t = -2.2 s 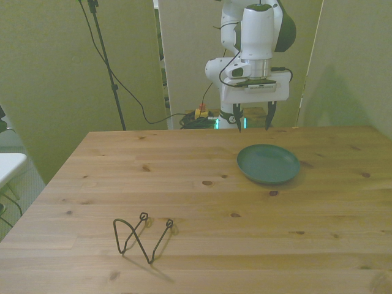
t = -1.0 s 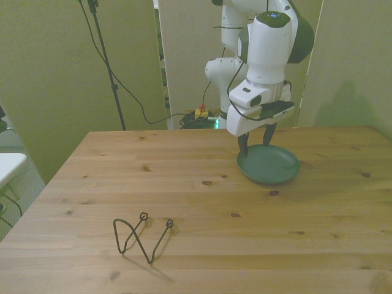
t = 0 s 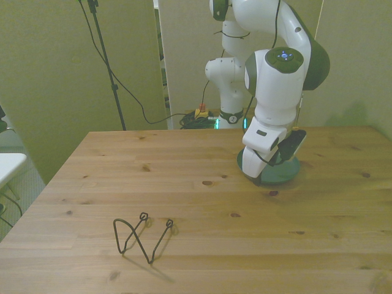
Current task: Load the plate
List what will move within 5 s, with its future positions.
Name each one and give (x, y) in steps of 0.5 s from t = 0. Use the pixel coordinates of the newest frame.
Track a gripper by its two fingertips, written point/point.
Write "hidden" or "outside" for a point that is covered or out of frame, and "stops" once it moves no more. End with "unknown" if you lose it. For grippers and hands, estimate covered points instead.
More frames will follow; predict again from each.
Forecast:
green plate: (268, 164) (268, 164) (268, 162) (268, 160) (273, 158) (280, 156) (271, 141) (254, 120) (244, 118) (218, 120) (182, 118)
robot gripper: (257, 186)/(274, 166) (265, 188)/(280, 168) (270, 187)/(284, 167) (268, 183)/(282, 164) (268, 176)/(277, 163) (269, 168)/(273, 163) (255, 146)/(257, 144) (236, 120)/(238, 118) (224, 117)/(226, 115) (193, 117)/(196, 115) (152, 110)/(155, 109)

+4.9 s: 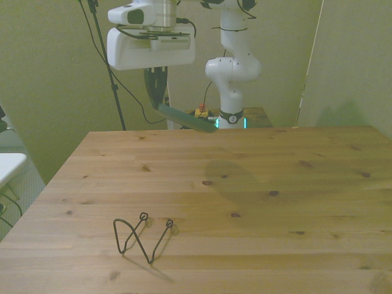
green plate: (186, 118) (166, 120) (148, 122) (134, 127) (113, 141) (89, 169) (90, 184) (110, 180) (119, 172) (115, 181) (118, 195)
robot gripper: (155, 110)/(158, 108) (140, 112)/(143, 111) (125, 115)/(128, 114) (109, 120)/(113, 118) (85, 131)/(89, 129) (63, 161)/(68, 158) (70, 178)/(75, 175) (97, 175)/(101, 171) (108, 165)/(112, 162) (106, 175)/(109, 172) (111, 191)/(114, 187)

